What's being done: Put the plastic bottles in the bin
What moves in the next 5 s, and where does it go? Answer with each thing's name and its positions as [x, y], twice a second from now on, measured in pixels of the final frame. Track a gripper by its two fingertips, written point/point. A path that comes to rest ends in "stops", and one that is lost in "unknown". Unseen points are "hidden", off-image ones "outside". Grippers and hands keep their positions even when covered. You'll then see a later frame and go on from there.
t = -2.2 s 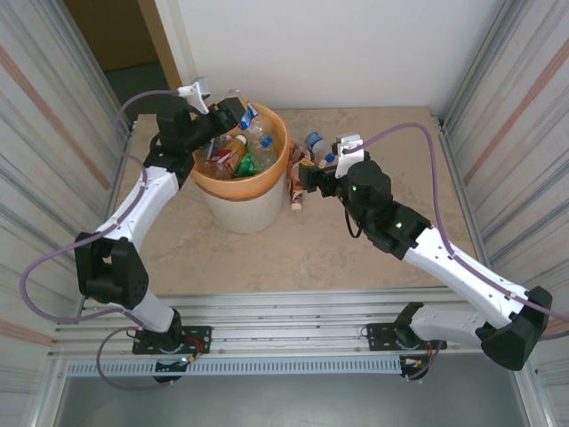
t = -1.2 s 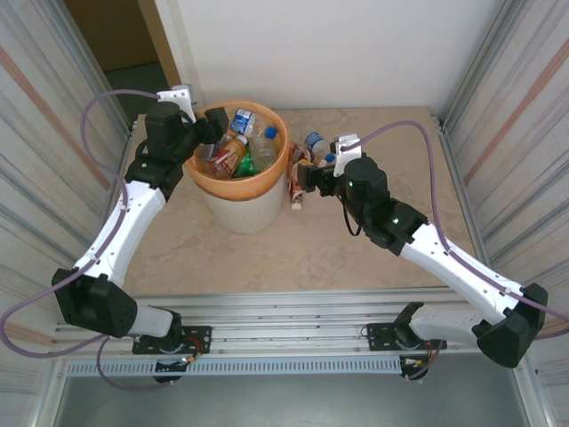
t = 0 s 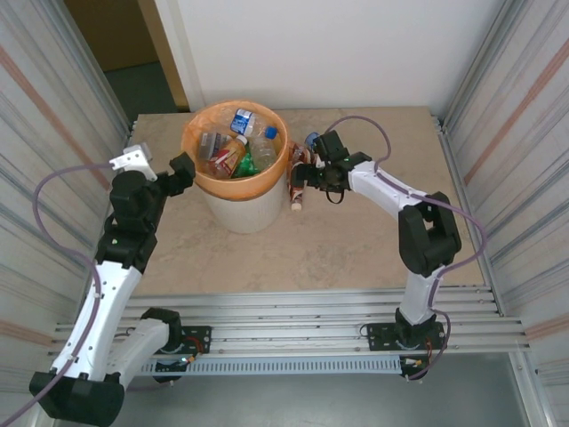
brown-label bottle with white cap: [296, 182] [296, 182] [297, 182] [305, 181] [314, 179] [310, 155] [306, 132] [276, 112] [249, 124] [237, 143] [233, 155]
robot's left gripper: [150, 165]/[183, 154] [151, 168]/[182, 156] [153, 169]/[184, 157] [155, 170]/[186, 158] [157, 169]/[187, 158] [158, 169]/[188, 157] [161, 168]/[190, 157] [166, 169]/[194, 158] stops
robot's right gripper: [297, 180]/[323, 183] [289, 179]/[311, 181] [288, 182]/[306, 184] [293, 185]/[307, 186] [307, 177]/[321, 178] [318, 150]/[335, 151] [302, 129]/[319, 126] [267, 108]/[284, 101] [239, 123]/[254, 114] [228, 147]/[246, 129] [224, 153]/[244, 132]

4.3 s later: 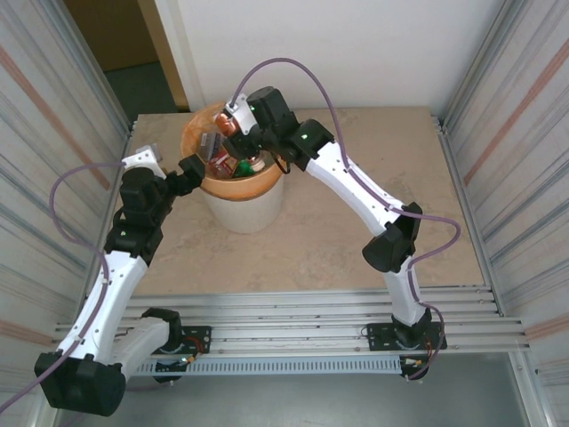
clear bottle with blue-white label: hidden hidden hidden hidden [246, 130] [246, 132] [248, 140] [249, 146] stops
brown-label bottle with white cap: [238, 140] [234, 151] [231, 163] [227, 168] stops
robot's left gripper: [166, 168]/[195, 157] [166, 167]/[195, 156] [166, 167]/[195, 156] [166, 167]/[195, 156] [170, 167]/[198, 157] [178, 155]/[209, 150] [174, 151]/[207, 146] [171, 151]/[204, 146] [168, 155]/[202, 150] [162, 158]/[197, 153] [162, 156]/[196, 150]
robot's right gripper: [230, 141]/[244, 128] [226, 151]/[246, 130] [216, 159]/[235, 137] [222, 148]/[234, 137] [222, 155]/[234, 143] [233, 150]/[248, 139] [281, 115]/[303, 110] [304, 135]/[325, 134] [306, 135]/[330, 133] [306, 139]/[329, 136] [311, 144]/[329, 141]

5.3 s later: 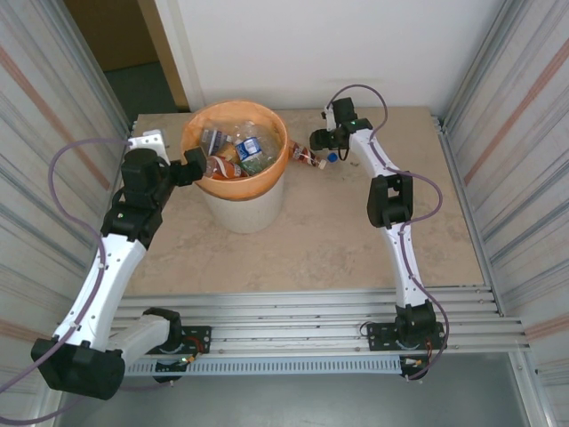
clear bottle with blue cap: [324, 142] [330, 142] [333, 142] [337, 116] [292, 98] [267, 103] [261, 122] stops
robot's right gripper: [315, 143]/[331, 142] [320, 146]/[335, 145] [324, 146]/[337, 147] [327, 118]/[342, 119] [285, 107]/[302, 103] [262, 113]/[277, 106] [254, 127]/[277, 115] [250, 123]/[272, 110] [251, 108]/[264, 102] [247, 113]/[259, 108] [252, 107]/[269, 99]

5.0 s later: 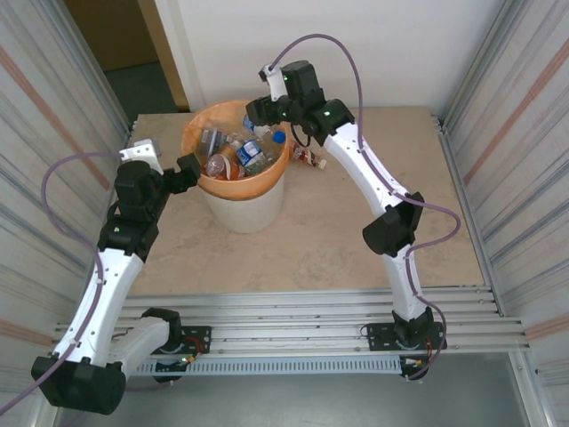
brown-label bottle with white cap: [304, 155] [304, 155] [304, 155] [304, 155] [304, 155] [305, 155] [317, 157] [326, 155] [326, 138] [312, 129] [294, 123]
robot's left gripper: [156, 164]/[189, 156] [153, 163]/[187, 155] [151, 164]/[185, 155] [150, 164]/[184, 155] [151, 166]/[185, 157] [149, 166]/[184, 158] [150, 163]/[185, 155] [145, 159]/[180, 150] [157, 156]/[190, 148] [164, 154]/[194, 146] [226, 134]/[244, 134]
robot's right gripper: [252, 107]/[270, 99] [303, 89]/[327, 85] [305, 135]/[328, 132] [297, 157]/[318, 148] [292, 159]/[312, 148] [291, 165]/[310, 154] [297, 166]/[307, 160] [321, 162]/[332, 162] [321, 143]/[333, 141] [307, 137]/[320, 133] [283, 131]/[295, 125]

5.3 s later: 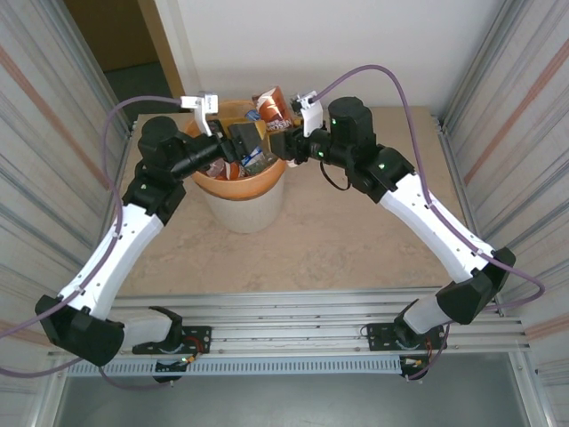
brown-label bottle with white cap: [278, 125] [266, 131] [239, 112] [210, 94] [199, 101] [203, 117] [207, 130] [212, 135] stops
robot's left gripper: [248, 121]/[264, 125] [260, 116]/[271, 120] [256, 108]/[265, 112] [197, 78]/[211, 81] [194, 86]/[209, 89] [197, 104]/[211, 110] [205, 117]/[218, 122] [204, 111]/[225, 120] [211, 115]/[221, 119] [208, 113]/[220, 117] [190, 107]/[211, 112]
robot's right gripper: [270, 134]/[281, 127] [257, 141]/[268, 133] [249, 145]/[271, 128] [272, 150]/[302, 131] [288, 150]/[321, 135] [292, 150]/[326, 138] [292, 151]/[325, 139] [293, 151]/[326, 139] [293, 152]/[326, 140] [294, 152]/[328, 141] [318, 154]/[354, 146]

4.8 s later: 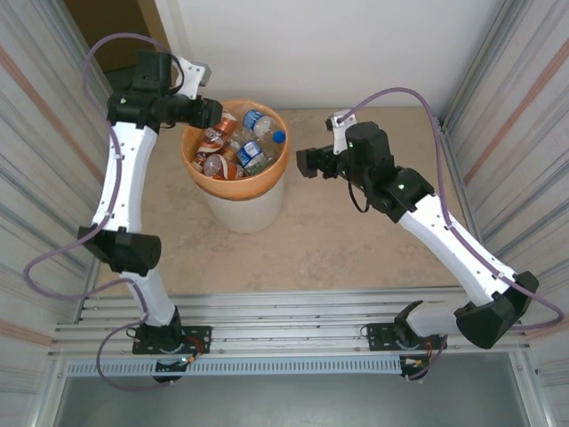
white bin with orange rim: [237, 165] [237, 165] [237, 165] [237, 165] [247, 163] [272, 156] [293, 150] stops
clear bottle with blue-white label: [249, 153] [249, 153] [249, 153] [249, 153] [259, 150] [284, 143] [305, 138] stops
brown-label bottle with white cap: [223, 168] [223, 168] [223, 168] [223, 168] [234, 165] [260, 156] [281, 149] stops
clear bottle with blue cap: [260, 124] [260, 124] [260, 124] [260, 124] [271, 121] [297, 115] [318, 109] stops
brown-label bottle with white cap: [215, 138] [215, 137] [215, 137] [215, 137] [226, 134] [253, 126] [274, 119] stops
robot's left gripper: [203, 107]/[219, 112] [156, 140]/[192, 146] [134, 205]/[171, 196] [144, 209]/[175, 196] [166, 195]/[193, 183] [196, 179]/[223, 173] [223, 172]/[250, 169] [177, 191]/[206, 184] [165, 208]/[196, 207] [176, 199]/[205, 201] [177, 196]/[206, 199]
robot's right gripper: [304, 151]/[338, 141] [340, 166]/[378, 160] [364, 179]/[401, 179] [378, 180]/[415, 185] [375, 180]/[410, 185] [372, 178]/[408, 183] [373, 177]/[409, 182] [396, 196]/[428, 207] [397, 207]/[428, 215] [388, 204]/[417, 211] [381, 197]/[409, 200]

